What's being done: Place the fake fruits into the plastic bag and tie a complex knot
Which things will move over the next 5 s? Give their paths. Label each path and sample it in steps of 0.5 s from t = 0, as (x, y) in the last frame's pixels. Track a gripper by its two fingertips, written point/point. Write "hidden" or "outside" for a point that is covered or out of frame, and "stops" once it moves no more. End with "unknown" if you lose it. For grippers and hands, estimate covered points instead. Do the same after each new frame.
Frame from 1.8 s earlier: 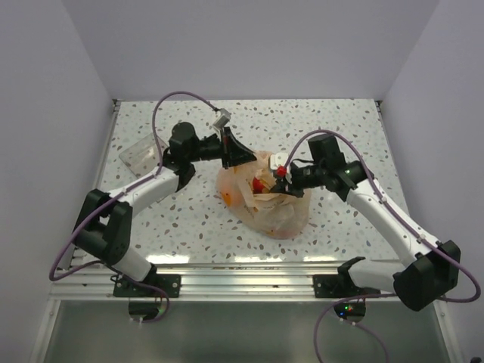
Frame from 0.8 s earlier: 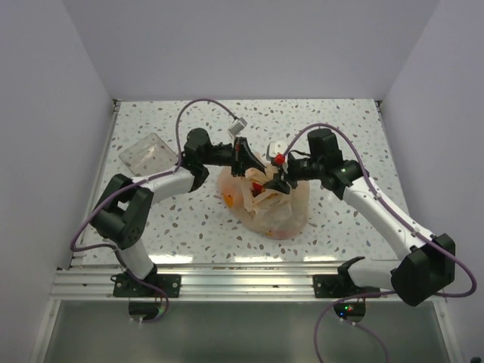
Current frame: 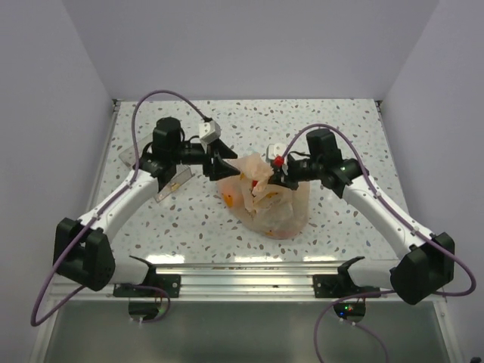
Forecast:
robot's left gripper: (238, 157)/(241, 172) (242, 169)/(244, 194) (220, 163)/(226, 181) (225, 200)/(225, 201) (228, 162)/(232, 189) (259, 174)/(258, 197) (255, 186)/(255, 186) (248, 190)/(248, 190) (246, 192)/(246, 192) (249, 186)/(249, 186) (257, 157)/(257, 157)
robot's right gripper: (265, 181)/(265, 181) (256, 175)/(256, 175) (256, 177)/(256, 177) (258, 174)/(258, 174) (259, 177)/(259, 177) (261, 179)/(261, 179) (262, 180)/(262, 180) (265, 181)/(264, 180) (269, 186)/(268, 180) (271, 187)/(271, 186) (273, 187)/(273, 187)

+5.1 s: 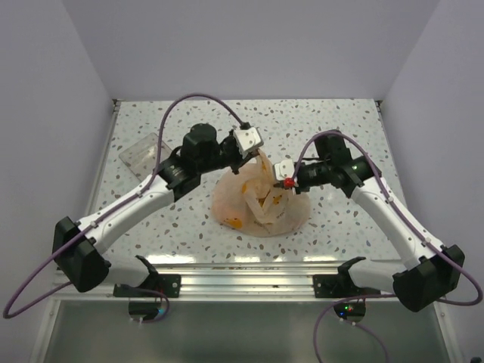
translucent orange plastic bag of fake fruits: (260, 201) (261, 202) (260, 207) (260, 212) (265, 216) (269, 216) (271, 216) stops
robot's left gripper: (259, 150)/(259, 150) (264, 163)/(264, 163) (258, 200)/(258, 200) (262, 207)/(262, 207) (274, 208)/(274, 208) (278, 200)/(278, 200) (284, 201)/(284, 201) (282, 198)/(282, 198) (281, 199)/(281, 199) (283, 198)/(283, 198) (292, 203)/(292, 203)
robot's right gripper: (274, 185)/(274, 185) (274, 182)/(274, 181) (273, 180)/(273, 179) (274, 186)/(274, 186) (272, 184)/(272, 183) (271, 177)/(271, 177) (270, 180)/(271, 174) (290, 174)/(298, 152) (294, 200)/(294, 200) (283, 198)/(286, 194) (276, 202)/(281, 191)

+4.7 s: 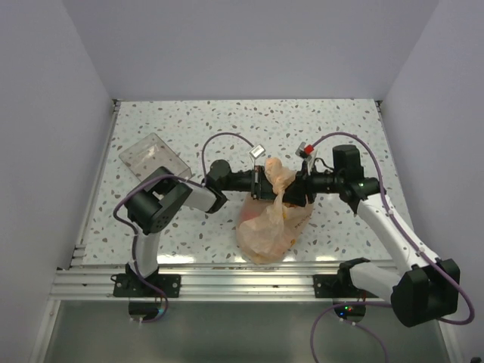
robot's left gripper: (287, 198)/(287, 198) (293, 203)/(293, 203) (294, 201)/(294, 201) (294, 200)/(294, 200) (299, 197)/(299, 197) (302, 202)/(302, 202) (301, 203)/(301, 203) (300, 202)/(300, 202) (300, 203)/(300, 203) (298, 204)/(298, 203) (278, 185)/(277, 187)
robot's right gripper: (279, 199)/(283, 192) (274, 204)/(282, 190) (285, 204)/(292, 191) (300, 202)/(303, 198) (286, 207)/(292, 195) (281, 206)/(289, 193) (299, 211)/(304, 196) (302, 209)/(304, 197) (294, 204)/(296, 196) (295, 199)/(295, 199) (296, 205)/(296, 205)

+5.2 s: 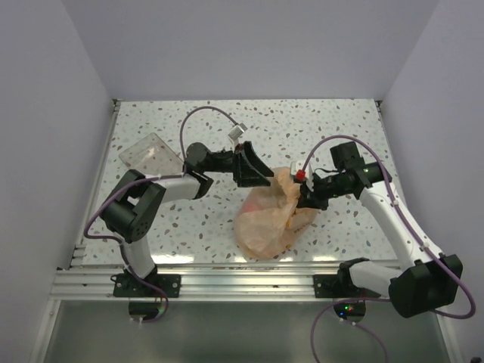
translucent orange plastic bag of fake fruits: (275, 216) (275, 215) (275, 215) (275, 213) (279, 207) (277, 200) (275, 203) (275, 203) (275, 203) (282, 196) (284, 190)
robot's left gripper: (274, 174)/(271, 182) (281, 166)/(282, 174) (283, 176)/(283, 176) (266, 171)/(266, 171) (252, 163)/(252, 163) (239, 157)/(239, 157) (245, 158)/(245, 158) (244, 158)/(244, 158) (246, 158)/(246, 158) (246, 153)/(246, 153) (240, 152)/(240, 152)
robot's right gripper: (296, 205)/(296, 205) (297, 206)/(297, 206) (297, 205)/(297, 205) (301, 205)/(301, 205) (309, 203)/(309, 203) (319, 193)/(319, 193) (314, 206)/(317, 194) (307, 203)/(315, 197) (304, 206)/(307, 204) (314, 195)/(314, 194) (320, 185)/(320, 185)

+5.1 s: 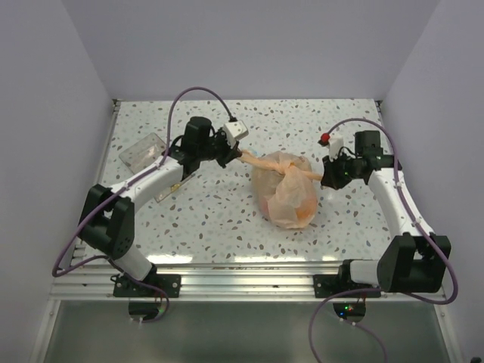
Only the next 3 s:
translucent orange plastic bag of fake fruits: (285, 189) (285, 185) (288, 150) (271, 159) (268, 169) stops
robot's left gripper: (238, 152)/(238, 152) (236, 154)/(236, 154) (236, 111)/(236, 111) (225, 134)/(225, 134) (207, 119)/(225, 131) (170, 118)/(193, 126) (163, 164)/(187, 171)
robot's right gripper: (325, 183)/(325, 183) (329, 186)/(329, 186) (338, 146)/(338, 146) (311, 171)/(311, 171) (309, 157)/(328, 146) (327, 154)/(350, 145) (323, 189)/(346, 183)

